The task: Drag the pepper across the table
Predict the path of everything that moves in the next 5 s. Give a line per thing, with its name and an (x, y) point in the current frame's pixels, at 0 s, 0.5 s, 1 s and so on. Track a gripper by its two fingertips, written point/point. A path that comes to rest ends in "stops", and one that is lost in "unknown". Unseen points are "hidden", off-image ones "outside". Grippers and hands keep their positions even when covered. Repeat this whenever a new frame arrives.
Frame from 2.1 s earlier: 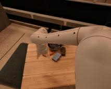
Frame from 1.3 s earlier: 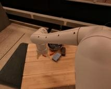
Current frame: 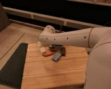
robot's right gripper: (40, 47)/(50, 46) (47, 48)/(56, 48) (48, 48)/(56, 49) (47, 50)/(55, 51) (47, 49)/(56, 50) (47, 47)/(55, 50) (47, 48)/(55, 52) (47, 48)/(54, 52) (46, 48)/(54, 52) (45, 48)/(52, 52) (45, 48)/(52, 52)

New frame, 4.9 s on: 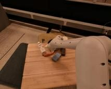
red chili pepper: (48, 54) (48, 54) (48, 54) (47, 55) (45, 55) (43, 55) (39, 55) (32, 56) (28, 58) (30, 58) (30, 58)
small white bottle: (42, 49) (42, 49) (42, 49) (42, 49) (41, 48) (40, 48) (38, 48) (30, 49) (22, 54) (16, 73) hidden
robot's right gripper: (45, 48)/(52, 52) (43, 50)/(51, 54) (43, 51)/(50, 55) (43, 52)/(50, 56) (46, 54)/(48, 55) (45, 54)/(45, 55) (40, 54)/(41, 54) (33, 54)/(33, 54) (28, 55)/(29, 55) (29, 54)/(33, 56) (29, 54)/(34, 56)

